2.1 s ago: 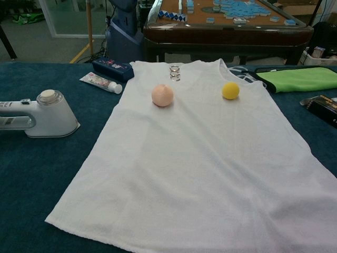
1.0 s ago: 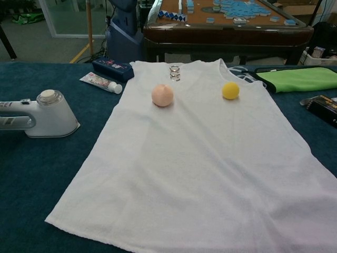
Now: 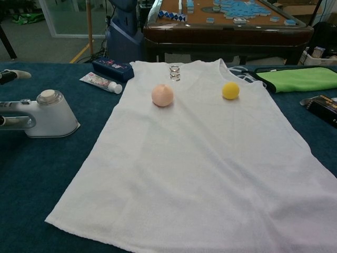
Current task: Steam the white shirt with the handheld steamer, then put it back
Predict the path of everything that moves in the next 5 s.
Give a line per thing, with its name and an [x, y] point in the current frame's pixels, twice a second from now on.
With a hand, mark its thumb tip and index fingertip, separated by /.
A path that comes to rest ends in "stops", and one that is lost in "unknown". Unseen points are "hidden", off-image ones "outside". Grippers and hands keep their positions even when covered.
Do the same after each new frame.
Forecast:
white handheld steamer: [38, 115] [38, 115] [37, 114] [38, 113] [42, 113] [50, 107] [70, 105] [103, 114] [132, 128] [139, 130] [138, 131]
left robot hand: [22, 121]/[31, 76] [27, 118]/[35, 84] [29, 112]/[34, 93] [32, 109]/[37, 98] [35, 110]/[39, 99] [43, 104]/[46, 94] [62, 100]/[66, 89] [94, 108]/[97, 95] [123, 120]/[125, 108] [131, 122]/[131, 111] [130, 123]/[131, 111]
right robot hand: outside outside outside outside outside outside outside [327, 189]/[281, 132] [305, 209]/[260, 149] [296, 218]/[253, 151] [293, 169]/[250, 145]

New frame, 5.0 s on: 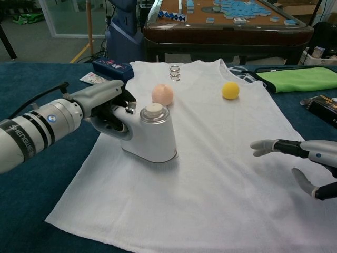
white handheld steamer: [138, 131] [141, 134] [151, 140] [157, 145] [148, 139] [144, 136] [155, 141] [140, 136] [151, 152] [160, 158] [143, 139]
left robot hand: [130, 123]/[131, 111] [133, 126]/[133, 115] [143, 131]/[142, 121] [148, 137]/[149, 126] [140, 131]/[140, 120] [136, 128]/[137, 118] [147, 133]/[148, 123] [133, 129]/[133, 119] [143, 144]/[144, 133] [151, 149]/[153, 139] [135, 130]/[136, 121]
right robot hand: [293, 169]/[250, 145] [290, 170]/[243, 157] [289, 174]/[243, 161] [291, 175]/[245, 161] [288, 178]/[242, 163] [286, 180]/[239, 165] [291, 181]/[243, 166] [296, 179]/[248, 164] [300, 178]/[252, 162] [303, 179]/[254, 162] [300, 178]/[252, 162]

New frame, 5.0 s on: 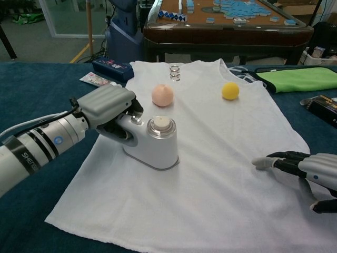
white handheld steamer: [143, 139] [128, 130] [125, 137] [152, 148] [137, 141] [112, 133] [92, 129] [58, 104] [38, 108] [48, 123] [48, 123]
left robot hand: [135, 130]/[136, 121] [121, 122]/[122, 113] [117, 129]/[118, 119] [144, 140]/[146, 130] [129, 133]/[130, 123] [104, 126]/[105, 117] [84, 122]/[85, 113] [49, 100]/[49, 90] [28, 104]/[28, 95] [41, 123]/[52, 103] [38, 127]/[56, 86]
right robot hand: [300, 178]/[252, 162] [299, 177]/[251, 161] [299, 178]/[250, 162] [301, 178]/[252, 162] [299, 178]/[251, 162] [297, 178]/[248, 162] [298, 177]/[249, 161] [286, 186]/[249, 147] [288, 196]/[251, 126] [295, 190]/[259, 118] [296, 185]/[261, 113]

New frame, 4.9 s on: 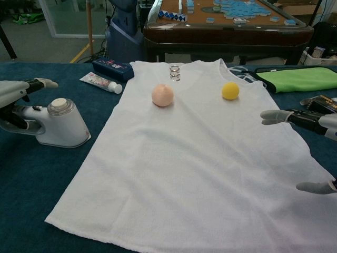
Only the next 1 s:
left robot hand: [40, 126]/[58, 86] [28, 132]/[47, 85] [0, 105]/[18, 57]
right robot hand: [296, 187]/[261, 114] [298, 181]/[263, 109] [320, 146]/[292, 85]

